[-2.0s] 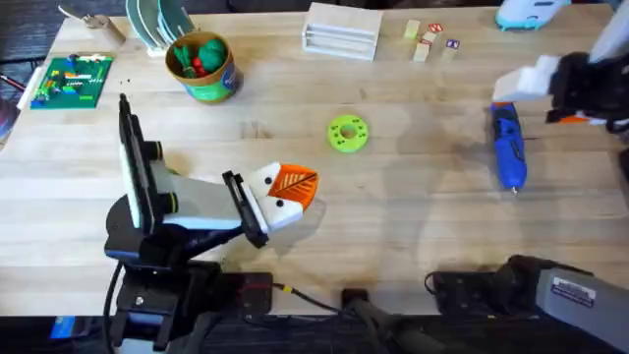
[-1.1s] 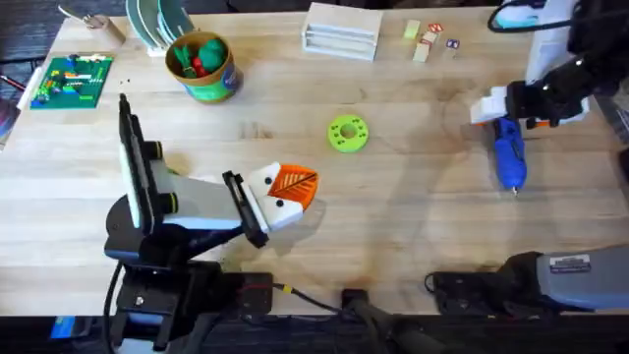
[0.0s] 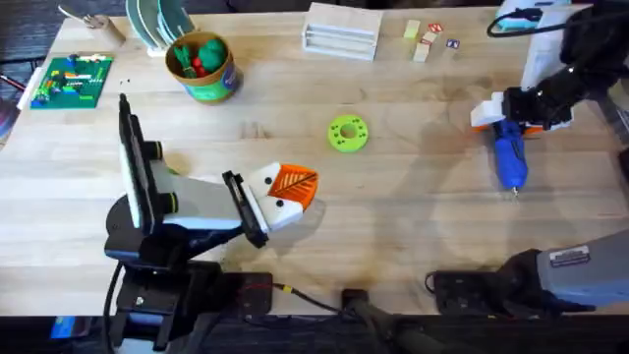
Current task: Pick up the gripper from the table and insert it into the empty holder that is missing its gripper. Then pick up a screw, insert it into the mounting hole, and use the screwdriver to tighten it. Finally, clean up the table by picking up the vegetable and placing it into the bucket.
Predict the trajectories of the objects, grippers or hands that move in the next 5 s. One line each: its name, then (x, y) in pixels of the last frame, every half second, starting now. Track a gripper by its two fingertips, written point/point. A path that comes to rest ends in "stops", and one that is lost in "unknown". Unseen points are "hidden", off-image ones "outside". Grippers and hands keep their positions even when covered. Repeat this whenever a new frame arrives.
blue electric screwdriver: (508, 145) (508, 145) (509, 144) (519, 120) (553, 67) (551, 16) (431, 6) (321, 30) (273, 55) (254, 68) (251, 75)
right gripper: (475, 129)/(525, 134) (489, 128)/(521, 131) (491, 128)/(521, 131) (505, 99)/(538, 106) (522, 69)/(555, 80) outside outside (255, 15)/(267, 0) (242, 28)/(258, 8) (219, 51)/(244, 21) (217, 59)/(243, 31)

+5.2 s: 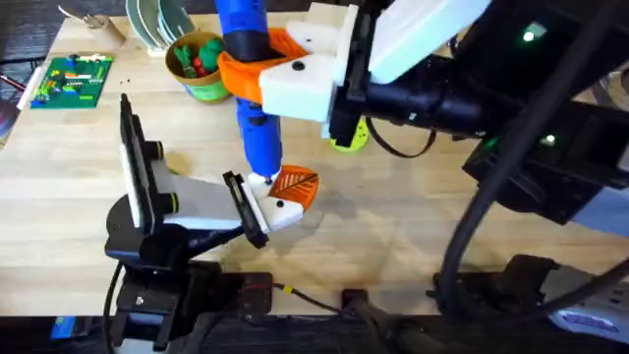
blue electric screwdriver: (252, 77) (290, 8) (363, 62) (421, 106) (420, 96) stops
left gripper: (316, 173)/(318, 177) (316, 172)/(317, 176) (316, 172)/(317, 176) (316, 172)/(317, 176) (316, 171)/(318, 177) (313, 167)/(321, 182) (307, 158)/(327, 192) (296, 148)/(321, 198) (268, 140)/(267, 180) (240, 132)/(212, 163) (239, 130)/(192, 153)
right gripper: (218, 61)/(244, 33) outside outside (392, 114)/(404, 83) (385, 119)/(408, 65) (382, 95)/(410, 43) (377, 70)/(417, 29) (369, 58)/(424, 27) (367, 56)/(424, 27) stops

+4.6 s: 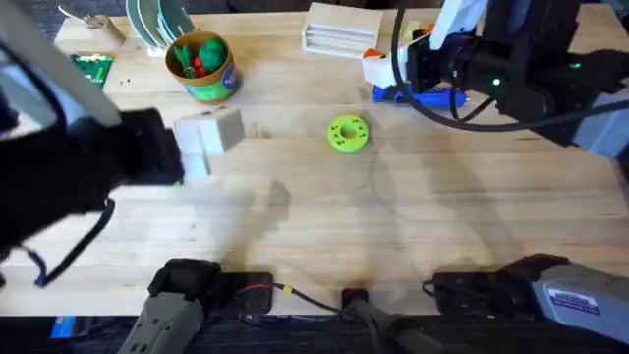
left gripper: (234, 131)/(201, 159) (240, 129)/(189, 151) (246, 128)/(177, 143) (201, 139)/(161, 171) (174, 149)/(151, 189) (178, 154)/(153, 191) (180, 157)/(154, 193) (179, 157)/(154, 194) (178, 156)/(153, 195) (174, 154)/(154, 195) (165, 150)/(151, 192)

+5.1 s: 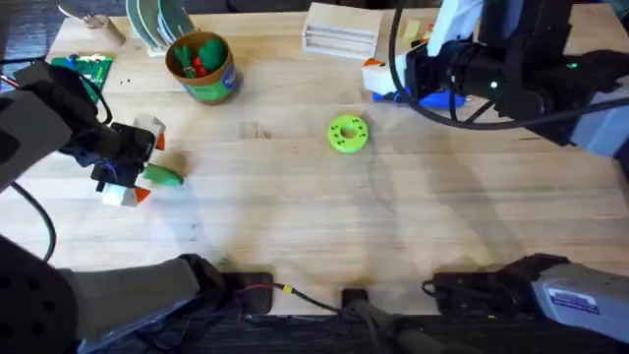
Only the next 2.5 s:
green toy vegetable: (163, 175) (163, 175) (166, 168) (174, 142) (183, 105) (193, 69)
left gripper: (163, 149)/(150, 192) (163, 163)/(154, 185) (168, 157)/(160, 176) (176, 132)/(167, 150) (185, 95)/(176, 113) (194, 59)/(185, 77)

